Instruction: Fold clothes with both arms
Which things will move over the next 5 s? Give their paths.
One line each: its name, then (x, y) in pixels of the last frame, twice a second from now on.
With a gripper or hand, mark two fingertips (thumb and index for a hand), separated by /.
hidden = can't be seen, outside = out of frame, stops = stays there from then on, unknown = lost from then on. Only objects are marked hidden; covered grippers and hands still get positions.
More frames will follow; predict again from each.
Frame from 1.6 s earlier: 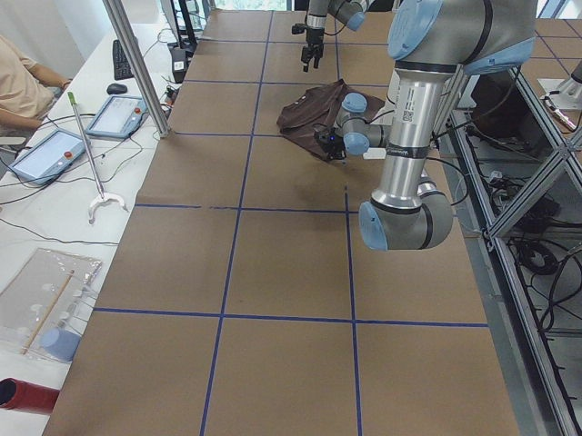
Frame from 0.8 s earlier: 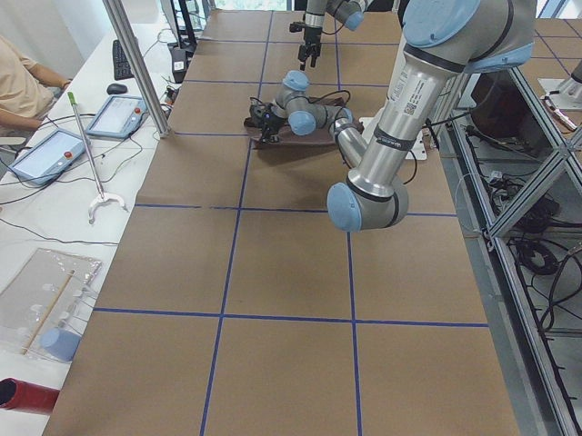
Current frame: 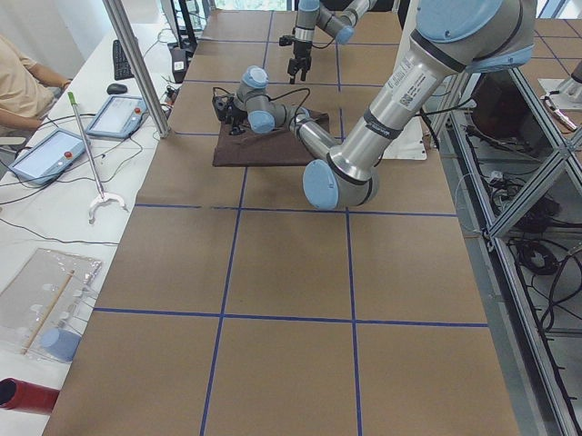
robot's left gripper: (230, 135)/(227, 125) (244, 136)/(241, 125) stops
robot's right gripper: (293, 86)/(303, 83) (299, 105)/(305, 98) (308, 115)/(307, 104) (312, 123)/(309, 114) (312, 123)/(311, 120) (312, 121)/(312, 121) (313, 107)/(313, 107) (320, 111)/(320, 111) (318, 116)/(318, 110) (315, 119)/(321, 112) (318, 120)/(326, 113)

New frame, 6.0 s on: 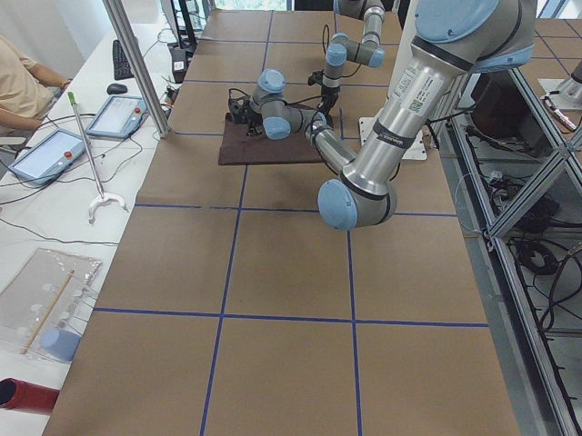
dark brown shirt: (276, 137) (276, 137) (279, 136) (282, 133) (283, 133) (284, 133) (284, 133) (286, 133) (291, 133) (289, 133) (284, 134)
human hand on the left: (42, 121)/(45, 126) (42, 121)/(45, 126) outside outside outside outside outside outside outside (31, 130)/(27, 139) (29, 134)/(26, 143)
robot's left gripper: (248, 135)/(245, 124) (249, 135)/(245, 124) (280, 142)/(275, 132) (316, 151)/(310, 142) (340, 160)/(332, 151) (343, 164)/(336, 154) (342, 162)/(337, 156) (339, 150)/(339, 149) (350, 131)/(349, 130) (318, 121)/(318, 121) (287, 133)/(286, 132)
robot's right gripper: (326, 118)/(326, 118) (326, 117)/(327, 117) (328, 114)/(328, 113) (330, 108)/(330, 107) (330, 108)/(331, 108) (330, 108)/(331, 108) (330, 108)/(331, 108) (330, 108)/(331, 108) (335, 100)/(336, 100) (308, 92)/(309, 92) (279, 98)/(279, 98)

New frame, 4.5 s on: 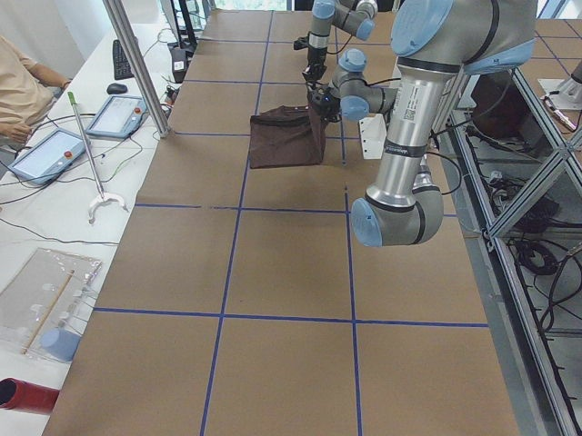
dark brown shirt: (289, 133) (284, 134) (278, 136) (273, 137) stops
human hand on the left: (31, 130)/(27, 139) (29, 134)/(25, 143) (28, 138)/(24, 147) (26, 142)/(22, 152) (28, 141)/(23, 150) outside outside outside outside outside outside
robot's left gripper: (315, 122)/(315, 121) (285, 133)/(285, 133) (269, 142)/(268, 141) (241, 154)/(239, 148) (247, 141)/(244, 128) (252, 143)/(252, 142) (242, 179)/(242, 178) (214, 222)/(227, 204) (219, 250)/(233, 225) (253, 294)/(268, 266) (262, 296)/(272, 266)
robot's right gripper: (306, 92)/(306, 92) (277, 99)/(278, 99) (261, 108)/(261, 108) (236, 116)/(245, 114) (228, 101)/(244, 99) (237, 82)/(251, 79) (252, 53)/(259, 48) (267, 31)/(269, 24) (276, 24)/(277, 17) (279, 19)/(279, 13) (279, 19)/(279, 12)

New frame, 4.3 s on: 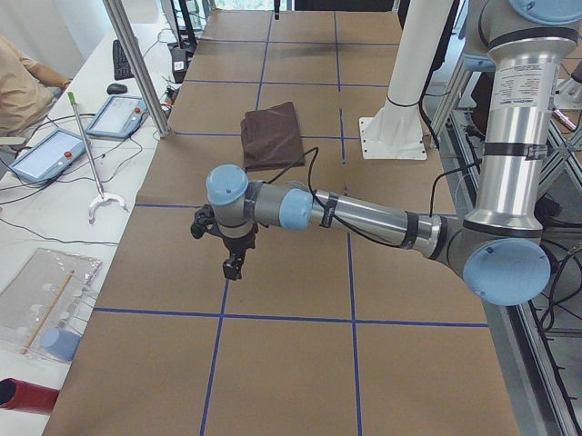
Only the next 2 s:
robot's left gripper: (238, 277)/(251, 249) (260, 297)/(272, 267) (261, 293)/(271, 263) (252, 275)/(264, 246) (249, 267)/(262, 239)

